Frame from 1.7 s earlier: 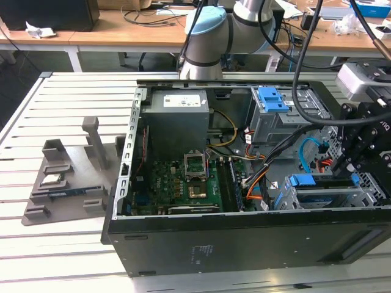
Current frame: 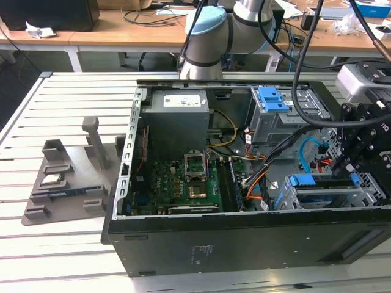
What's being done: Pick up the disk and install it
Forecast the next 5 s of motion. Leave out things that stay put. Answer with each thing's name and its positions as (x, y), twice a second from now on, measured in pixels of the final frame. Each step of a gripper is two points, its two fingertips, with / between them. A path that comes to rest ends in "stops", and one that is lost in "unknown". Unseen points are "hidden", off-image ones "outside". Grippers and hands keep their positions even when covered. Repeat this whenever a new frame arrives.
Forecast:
black robot gripper: (331, 171)/(334, 176) (330, 172)/(334, 177) (330, 173)/(333, 177) (329, 173)/(332, 178) (329, 173)/(332, 178) (333, 166)/(336, 171) (338, 157)/(342, 163) (343, 151)/(346, 157) (344, 148)/(348, 156) (343, 146)/(350, 157) (339, 144)/(348, 158)

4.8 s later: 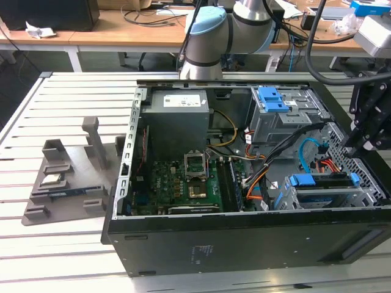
blue SATA cable: (310, 151) (310, 151) (310, 151) (310, 151) (311, 151) (311, 153) (311, 155) (312, 157) (313, 159) stops
black robot gripper: (342, 144)/(351, 157) (334, 144)/(343, 160) (326, 144)/(334, 162) (318, 144)/(325, 164) (314, 146)/(320, 165) (315, 151)/(320, 165) (316, 156)/(320, 165) (318, 162)/(322, 169) (320, 166)/(324, 172) (321, 169)/(325, 175) (321, 170)/(325, 177)

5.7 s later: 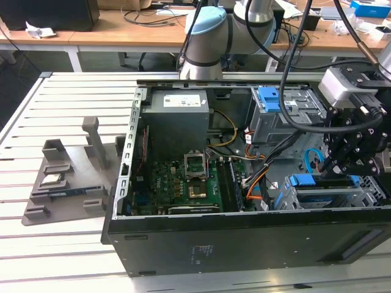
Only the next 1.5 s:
black robot gripper: (320, 172)/(324, 178) (323, 166)/(327, 172) (325, 160)/(330, 166) (327, 155)/(332, 162)

